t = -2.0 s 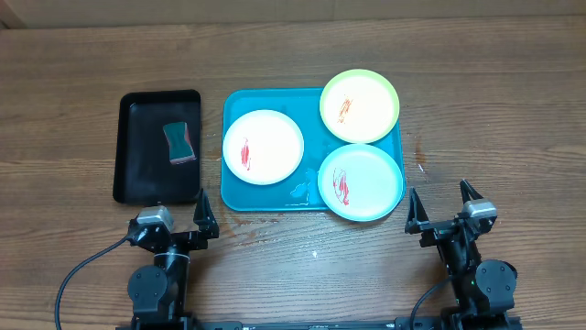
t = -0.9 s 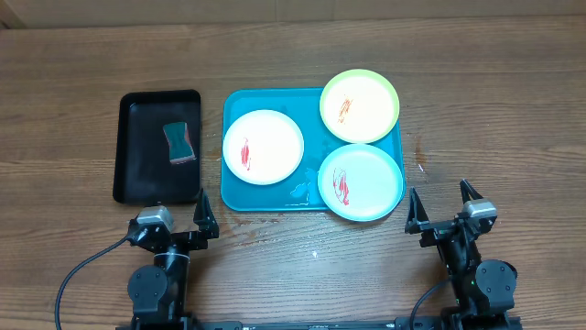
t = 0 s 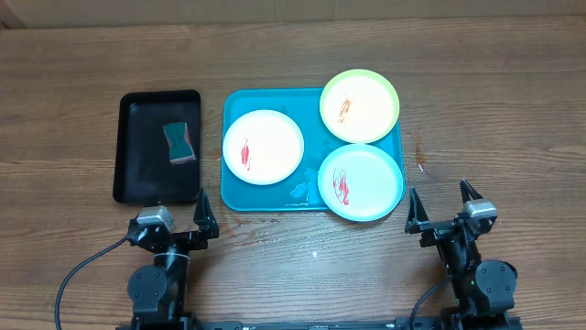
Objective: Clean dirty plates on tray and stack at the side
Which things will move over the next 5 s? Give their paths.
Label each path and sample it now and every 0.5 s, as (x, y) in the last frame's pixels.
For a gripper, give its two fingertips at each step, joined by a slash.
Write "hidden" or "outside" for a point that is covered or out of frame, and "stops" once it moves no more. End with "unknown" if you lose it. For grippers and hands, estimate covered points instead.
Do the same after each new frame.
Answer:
robot's left gripper: (156, 197)/(202, 190) (156, 197)/(202, 190) (156, 197)/(202, 190) (156, 197)/(202, 190) (174, 187)/(220, 193) (151, 178)/(208, 186) (148, 130)/(204, 129) (190, 111)/(242, 121) (176, 112)/(225, 111) (149, 128)/(186, 115) (171, 141)/(195, 133)
robot's right gripper: (413, 190)/(461, 183) (413, 190)/(461, 183) (413, 190)/(461, 183) (413, 190)/(461, 182) (409, 190)/(457, 177) (416, 180)/(471, 163) (403, 139)/(455, 125) (385, 131)/(430, 121) (379, 130)/(416, 130) (381, 132)/(410, 139) (382, 132)/(410, 139)

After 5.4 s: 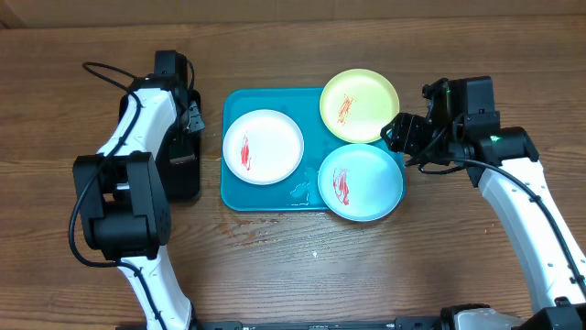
green and pink sponge: (179, 143) (179, 143) (179, 143) (179, 148) (176, 107) (226, 105) (231, 122) (237, 139) (245, 154) (267, 159) (259, 164)
robot's left gripper: (176, 136)/(187, 132) (177, 140)/(187, 137) (177, 145)/(188, 141) (181, 148)/(182, 148) (180, 97)/(180, 97) (228, 101)/(228, 101) (231, 106)/(231, 106) (237, 120)/(237, 120) (242, 152)/(242, 152) (282, 157)/(282, 157) (242, 163)/(242, 163)
robot's right gripper: (383, 133)/(409, 140) (382, 134)/(408, 141) (381, 136)/(407, 143) (384, 135)/(404, 140) (350, 124)/(369, 126) (314, 138)/(326, 139) (299, 154)/(309, 154) (306, 152)/(306, 152) stops

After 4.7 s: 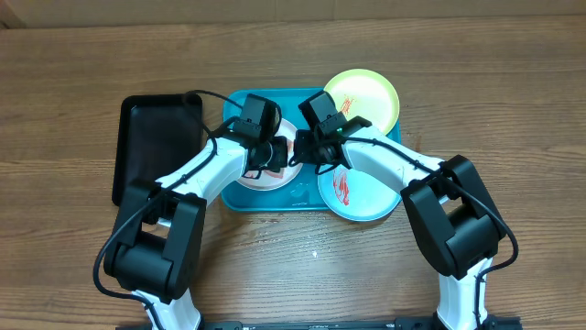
green and pink sponge: (276, 161) (260, 165) (281, 163) (256, 149) (262, 152) (270, 155) (282, 156) (281, 159) (272, 158) (262, 158) (256, 171)
robot's left gripper: (274, 156)/(274, 156) (249, 164)/(249, 164) (286, 159)/(286, 159) (243, 154)/(243, 154) (279, 157)/(279, 157) (247, 142)/(247, 142) (284, 147)/(284, 147) (277, 153)/(277, 153) (257, 164)/(257, 164) (284, 156)/(284, 156) (239, 176)/(240, 176)
robot's right gripper: (307, 152)/(308, 152) (308, 155)/(308, 155) (308, 162)/(308, 162) (307, 164)/(307, 164) (305, 167)/(305, 167) stops

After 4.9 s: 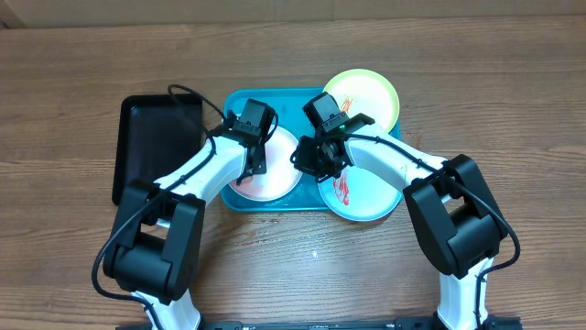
green and pink sponge: (249, 169) (276, 173) (276, 153) (260, 142) (244, 130) (237, 126) stops
white plate: (263, 162) (263, 166) (266, 159) (277, 152) (288, 144) (310, 132) (316, 106) (325, 87) (328, 87) (358, 99) (433, 91)
robot's left gripper: (237, 167)/(237, 167) (294, 177)/(294, 177) (267, 147)/(267, 147) (251, 169)/(251, 169) (240, 121)/(240, 121) (237, 122)/(237, 122) stops
robot's right gripper: (305, 169)/(305, 169) (305, 169)/(305, 169) (304, 168)/(304, 168) (304, 168)/(305, 169) (317, 156)/(317, 156) (358, 125)/(358, 125) (356, 121)/(356, 121) (363, 108)/(363, 108) (365, 110)/(365, 110) (378, 111)/(378, 111) (474, 122)/(474, 122)

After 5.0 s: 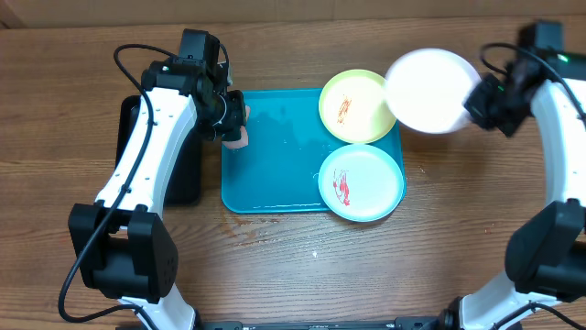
green and pink sponge: (236, 127) (236, 127) (241, 128) (242, 128) (242, 128) (242, 128) (242, 129) (244, 130) (249, 138) (257, 150) (270, 160)
white plate: (433, 91) (448, 142) (447, 148) stops
light blue plate: (361, 182) (361, 182) (361, 182) (361, 182) (357, 182) (339, 182) (273, 169) (276, 168) (278, 165) (279, 160) (280, 156)
robot's left gripper: (237, 125)/(237, 125) (237, 125)/(237, 125) (242, 126)/(242, 126) (243, 126)/(243, 126) (242, 127)/(242, 127) (242, 127)/(242, 127) (242, 127)/(242, 127) (244, 128)/(244, 128) (245, 125)/(246, 125) (254, 149)/(254, 149) (273, 155)/(273, 155)
robot's right gripper: (474, 122)/(474, 122) (482, 168)/(482, 168) (462, 147)/(478, 161) (397, 183)/(414, 189) (402, 195)/(406, 196) (378, 189)/(378, 189) (318, 169)/(318, 169) (316, 160)/(322, 161) (320, 162)/(320, 162) stops

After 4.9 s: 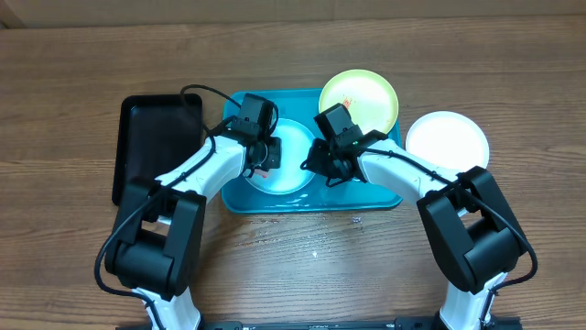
green and pink sponge: (264, 160) (283, 159) (263, 163) (264, 163) (269, 164) (280, 155) (267, 147) (289, 162) (282, 167) (278, 169) (283, 171)
light blue plate: (279, 157) (280, 156) (280, 156) (279, 157) (278, 158) (275, 160) (273, 163) (273, 165) (271, 166) (269, 168) (268, 172)
robot's left gripper: (269, 156)/(269, 156) (292, 146)/(292, 146) (256, 157)/(256, 157) (284, 156)/(284, 156) (252, 152)/(252, 152) (287, 153)/(287, 153) (257, 142)/(258, 142) (304, 163)/(304, 163) (280, 178)/(280, 178) (260, 139)/(260, 139) (294, 171)/(294, 171)
robot's right gripper: (320, 164)/(320, 164) (321, 163)/(321, 163) (320, 163)/(321, 163) (320, 163)/(320, 163) (320, 163)/(320, 163) (316, 169)/(316, 169) (314, 170)/(314, 170) stops

